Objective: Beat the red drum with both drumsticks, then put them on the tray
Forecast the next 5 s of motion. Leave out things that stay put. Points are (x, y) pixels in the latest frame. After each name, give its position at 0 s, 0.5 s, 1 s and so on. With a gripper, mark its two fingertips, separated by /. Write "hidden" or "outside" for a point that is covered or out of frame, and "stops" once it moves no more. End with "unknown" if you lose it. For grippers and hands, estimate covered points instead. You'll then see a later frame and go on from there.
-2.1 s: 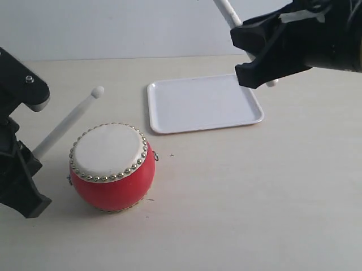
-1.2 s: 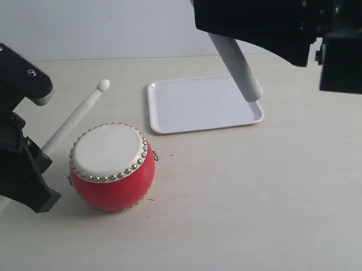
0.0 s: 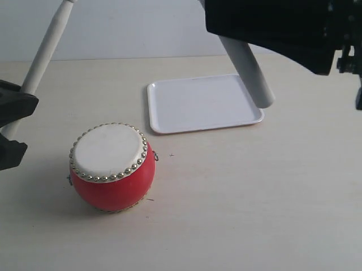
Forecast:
white drumstick: (31, 85) (31, 85) (31, 85) (31, 85) (31, 85) (31, 85) (31, 85) (31, 85) (31, 85) (23, 101) (21, 124)
white drumstick: (234, 45) (236, 41) (240, 34) (246, 27) (247, 11) (246, 27) (236, 51) (208, 52) (209, 52) (193, 106) (183, 146)
robot's left gripper: (23, 98)/(35, 107) (23, 98)/(35, 107) (23, 98)/(35, 107) (23, 98)/(35, 107) (23, 98)/(35, 107) (23, 98)/(35, 107) (23, 98)/(35, 107) (23, 98)/(35, 107) (23, 98)/(36, 107) outside outside
robot's right gripper: (202, 11)/(210, 2) (205, 5)/outside outside outside outside (231, 36)/(242, 24) (230, 57)/(241, 50) (211, 67)/(222, 60) (212, 68)/(222, 61) (204, 125)/(213, 119) (193, 161)/(201, 154)

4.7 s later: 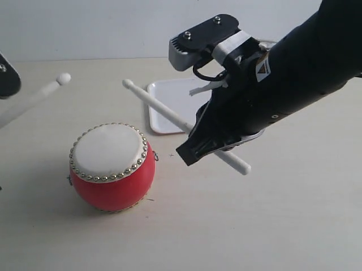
white drumstick: (20, 108) (22, 134) (29, 157) (25, 159) (30, 166) (35, 176) (34, 176) (35, 165) (26, 118) (35, 137) (53, 183)
white drumstick: (187, 128) (181, 158) (177, 159) (171, 172) (171, 166) (176, 155) (187, 158) (192, 156) (184, 180) (176, 173) (176, 166)
robot's left gripper: outside outside outside/(6, 185) outside outside/(7, 195) (1, 198)/(9, 209) (4, 181)/(12, 192) (6, 179)/(15, 189) (9, 189)/(17, 200) (16, 163)/(26, 173) (14, 230)/(21, 241)
robot's right gripper: (194, 142)/(202, 135) (189, 170)/(197, 162) (186, 166)/(193, 158) (181, 188)/(187, 178) (183, 184)/(189, 174) (182, 172)/(190, 162) (209, 185)/(216, 175) (205, 182)/(212, 173) (186, 180)/(193, 170) (187, 194)/(194, 185) (190, 180)/(197, 170)

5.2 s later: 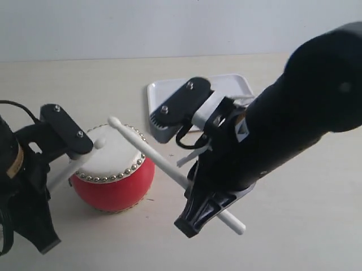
white drumstick: (55, 183) (38, 147) (90, 92) (142, 36) (164, 33) (179, 43) (173, 55) (170, 67) (171, 86) (171, 99) (169, 99)
white drumstick: (178, 176) (179, 196) (193, 127) (206, 58) (209, 50) (206, 65) (203, 69) (201, 75) (201, 89) (205, 98) (205, 99)
robot's left gripper: (28, 206)/(35, 217) (29, 161)/(38, 171) (98, 90)/(108, 99) (139, 17)/(150, 21) (170, 38)/(179, 41) (178, 58)/(186, 60) (171, 70)/(178, 72) (170, 77)/(177, 79) (170, 92)/(177, 94) (166, 92)/(180, 96) (162, 70)/(186, 77)
robot's right gripper: (190, 198)/(197, 189) (192, 221)/(198, 211) (160, 124)/(168, 116) (206, 73)/(215, 67) (215, 82)/(224, 78) (206, 92)/(214, 89) (202, 89)/(209, 87) (200, 92)/(207, 89) (203, 103)/(209, 100) (206, 106)/(215, 101) (207, 91)/(221, 85)

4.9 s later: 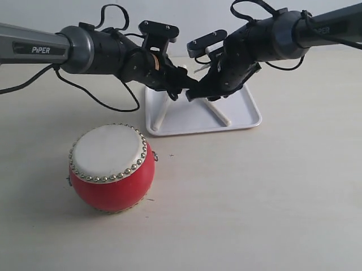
robot's left gripper: (163, 78)/(186, 85) (163, 22)/(165, 22) outside outside outside outside outside outside outside outside outside
robot's right gripper: (206, 97)/(220, 91) (213, 68)/(213, 67) outside outside outside outside outside outside (353, 185)/(353, 185) stops

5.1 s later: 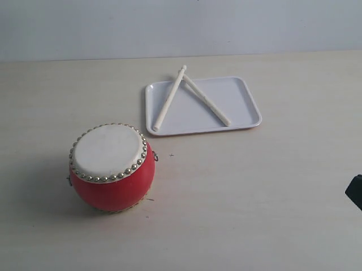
robot's left gripper: outside outside (3, 223)/(3, 223) outside outside outside outside stops
robot's right gripper: (353, 185)/(353, 185) (352, 186)/(352, 186) (351, 187)/(352, 187) (351, 187)/(351, 187) (351, 187)/(351, 187) (351, 187)/(351, 187) (351, 187)/(351, 187) (351, 187)/(351, 187) (351, 187)/(351, 187) outside outside

